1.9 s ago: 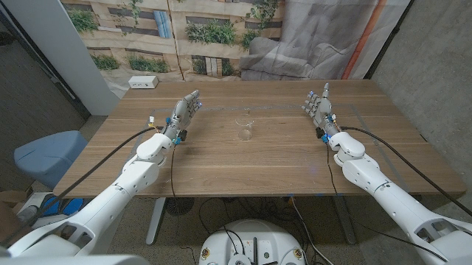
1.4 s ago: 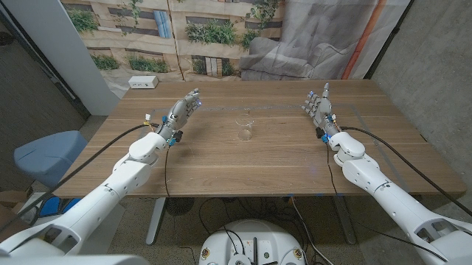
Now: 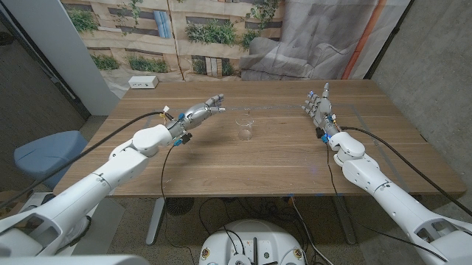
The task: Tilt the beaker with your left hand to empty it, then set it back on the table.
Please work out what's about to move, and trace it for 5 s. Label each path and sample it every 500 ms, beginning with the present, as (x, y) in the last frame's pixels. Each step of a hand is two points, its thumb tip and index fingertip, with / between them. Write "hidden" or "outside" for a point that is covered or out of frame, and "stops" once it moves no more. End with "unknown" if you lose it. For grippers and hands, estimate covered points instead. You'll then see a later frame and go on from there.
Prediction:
left robot hand: (225, 110)/(223, 95) (231, 114)/(231, 97) (236, 117)/(236, 99) (236, 120)/(237, 102) (238, 124)/(239, 106) (240, 127)/(242, 109) (242, 129)/(247, 110) (245, 131)/(249, 112) (248, 132)/(250, 116) (248, 132)/(249, 119) (249, 128)/(249, 115)

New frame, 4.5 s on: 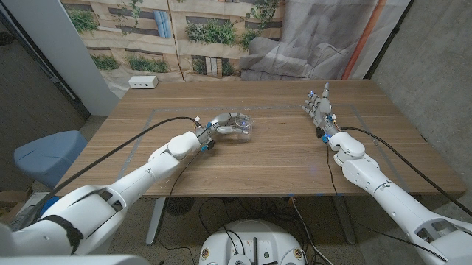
clear glass beaker: (245, 129) (243, 125) (245, 123) (245, 121) (243, 117) (242, 113) (245, 114) (245, 116) stops
left robot hand: (248, 132)/(249, 119) (249, 128)/(249, 115) (249, 125)/(249, 110) (250, 124)/(251, 109) (248, 122)/(249, 106) (246, 119)/(248, 104) (247, 121)/(251, 106) (247, 123)/(252, 108) (246, 127)/(252, 111) (246, 130)/(253, 113) (244, 132)/(253, 115)

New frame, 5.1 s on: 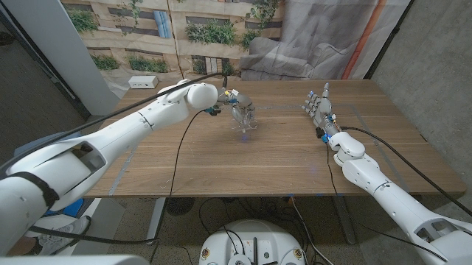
left robot hand: (244, 132)/(253, 116) (243, 134)/(253, 118) (245, 132)/(254, 115) (249, 129)/(255, 111) (251, 125)/(254, 107) (252, 122)/(252, 104) (251, 121)/(249, 103) (250, 122)/(247, 104) (249, 124)/(246, 108) (248, 126)/(246, 111) (247, 129)/(245, 115)

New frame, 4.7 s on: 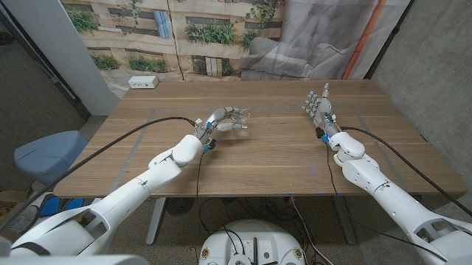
left robot hand: (247, 127)/(246, 113) (247, 130)/(245, 116) (247, 133)/(244, 119) (246, 133)/(243, 119) (246, 133)/(243, 117) (245, 132)/(242, 115) (244, 132)/(241, 113) (242, 131)/(236, 112) (238, 128)/(232, 110) (232, 122)/(227, 105) (224, 113)/(219, 100)

